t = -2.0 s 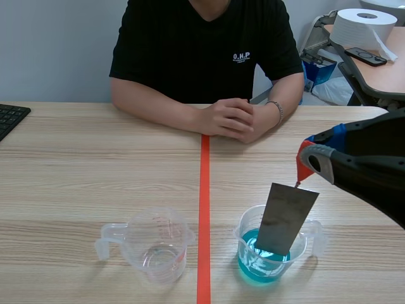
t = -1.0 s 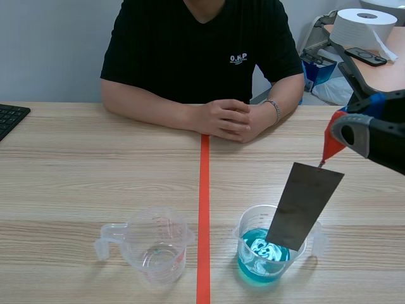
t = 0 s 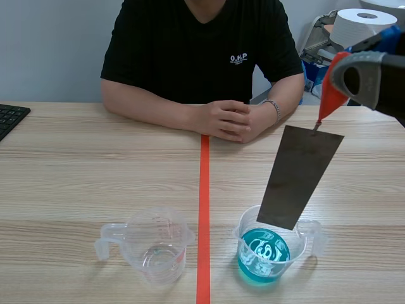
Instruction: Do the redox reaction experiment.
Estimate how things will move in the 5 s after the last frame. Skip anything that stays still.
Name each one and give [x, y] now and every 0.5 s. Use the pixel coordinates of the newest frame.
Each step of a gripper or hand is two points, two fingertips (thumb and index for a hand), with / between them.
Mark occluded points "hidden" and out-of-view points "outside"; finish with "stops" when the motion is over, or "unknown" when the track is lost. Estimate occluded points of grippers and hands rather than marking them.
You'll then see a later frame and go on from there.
metal plate with red clip handle: [303, 159] [293, 119] [263, 111] [210, 124] [162, 130] [143, 140] [144, 150] [155, 159] [161, 163] [165, 165] [164, 161]
robot's right gripper: [344, 71]/[344, 69] [345, 1]/outside outside [224, 13]/[225, 11] [144, 28]/[146, 26] [104, 30]/[106, 28] [117, 49]/[119, 47] [132, 68]/[134, 66] [143, 84]/[144, 82] [147, 87]/[148, 85] [147, 87]/[148, 85]

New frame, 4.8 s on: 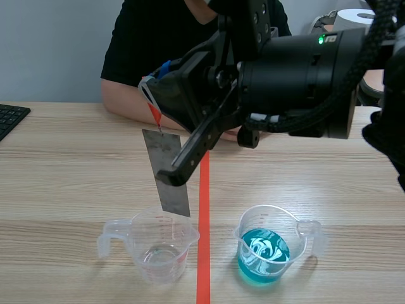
metal plate with red clip handle: [166, 165] [161, 154] [151, 129] [136, 123] [124, 137] [127, 139] [132, 151] [138, 165] [154, 182] [163, 198] [163, 209]
robot's right gripper: [147, 87]/[148, 85] [143, 67]/[145, 66] outside outside [91, 7]/[93, 6] [91, 8]/[94, 6] [115, 45]/[117, 44] [118, 75]/[119, 74] [136, 108]/[137, 106] [157, 138]/[158, 137] [151, 152]/[152, 150]

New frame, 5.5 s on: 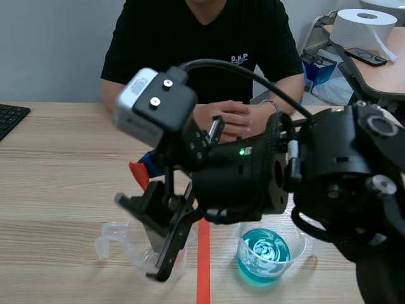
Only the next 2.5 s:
metal plate with red clip handle: [157, 216] [137, 260] [135, 267] stops
human hand on the left: [241, 103]/[251, 111] [241, 103]/[251, 112] [241, 103]/[251, 112] [241, 103]/[251, 112] [241, 103]/[251, 111] [158, 128]/[154, 134]
robot's right gripper: [122, 195]/[137, 170] [52, 274]/[104, 182] [36, 228]/[112, 141] [154, 196]/[227, 115] [241, 206]/[308, 131] [247, 214]/[311, 140]

